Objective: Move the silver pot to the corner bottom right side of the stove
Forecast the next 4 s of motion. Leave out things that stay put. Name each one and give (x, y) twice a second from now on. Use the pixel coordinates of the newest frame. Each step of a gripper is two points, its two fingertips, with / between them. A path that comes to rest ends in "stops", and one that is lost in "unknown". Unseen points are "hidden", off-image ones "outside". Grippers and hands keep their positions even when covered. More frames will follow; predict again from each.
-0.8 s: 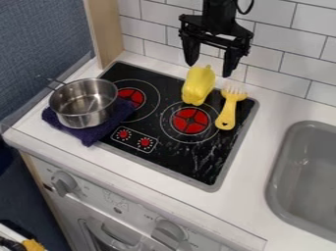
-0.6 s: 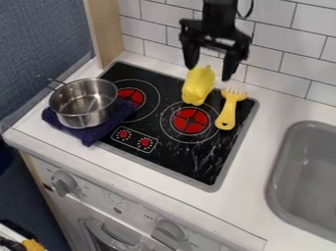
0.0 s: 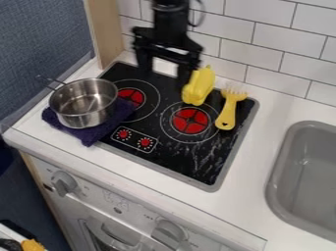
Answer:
silver pot: (83, 103) (83, 103) (83, 103) (83, 103) (79, 105) (129, 106) (170, 120) (193, 149) (202, 156)
black robot gripper: (145, 75)/(180, 88) (106, 84)/(139, 97) (102, 98)/(127, 107) (99, 109)/(115, 116) (101, 109)/(109, 115) (153, 113)/(160, 120) (193, 131)/(200, 139) (215, 165)/(222, 174) (219, 170)/(240, 185)

